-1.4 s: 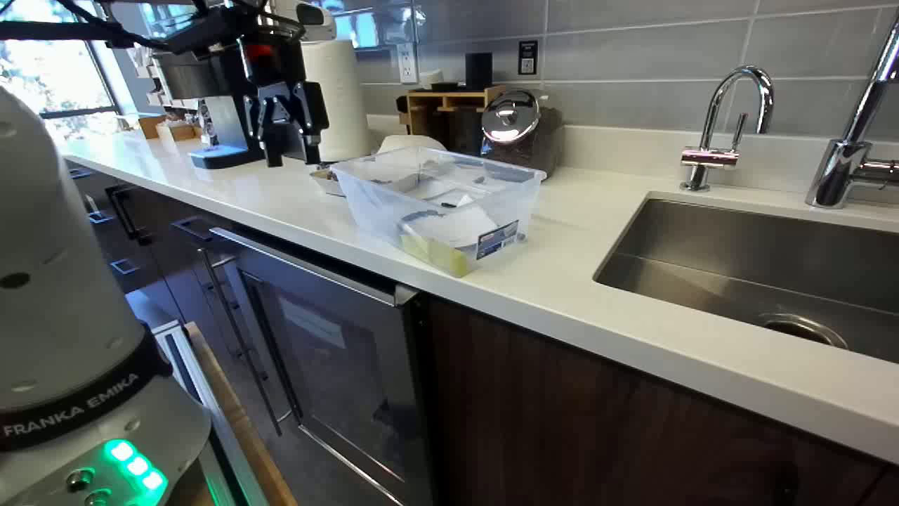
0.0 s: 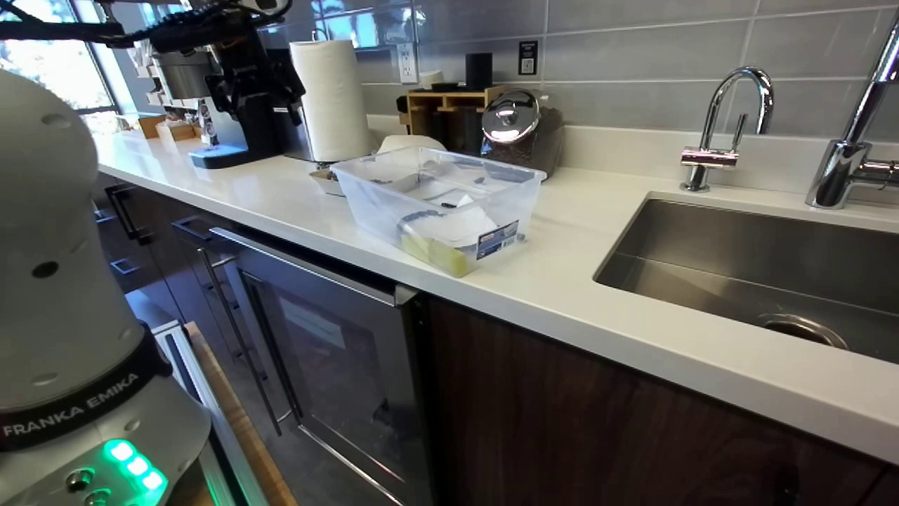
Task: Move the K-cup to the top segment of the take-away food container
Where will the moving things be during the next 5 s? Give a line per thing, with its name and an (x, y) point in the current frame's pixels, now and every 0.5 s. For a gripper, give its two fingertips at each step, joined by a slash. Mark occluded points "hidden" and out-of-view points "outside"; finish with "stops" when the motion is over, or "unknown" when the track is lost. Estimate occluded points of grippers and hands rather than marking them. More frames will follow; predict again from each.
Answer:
gripper: (299, 124)/(255, 133) (334, 128)/(291, 137) (331, 123)/(289, 133) (322, 133)/(281, 141) (328, 136)/(292, 146) (342, 136)/(315, 151) (347, 136)/(321, 152) (348, 140)/(322, 156) (344, 158)/(328, 167) (339, 167)/(328, 173) (333, 170)/(333, 170)

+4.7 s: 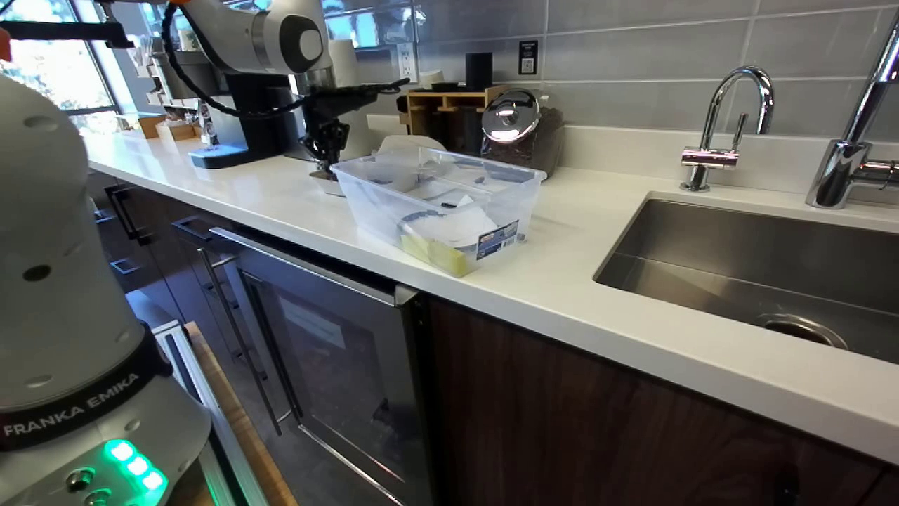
small K-cup coffee pod: (329, 174) (329, 172) (332, 164) (345, 139) (361, 136) (373, 144) (383, 149) (393, 154) (400, 158) stops
gripper: (336, 169)/(331, 171) (333, 170)/(333, 170) (332, 162)/(332, 162) (343, 130)/(343, 131) (360, 126)/(359, 127) (371, 136)/(371, 136) (388, 134)/(388, 134) (404, 141)/(404, 141) (404, 152)/(403, 152) (403, 143)/(388, 151) (398, 123)/(366, 137)

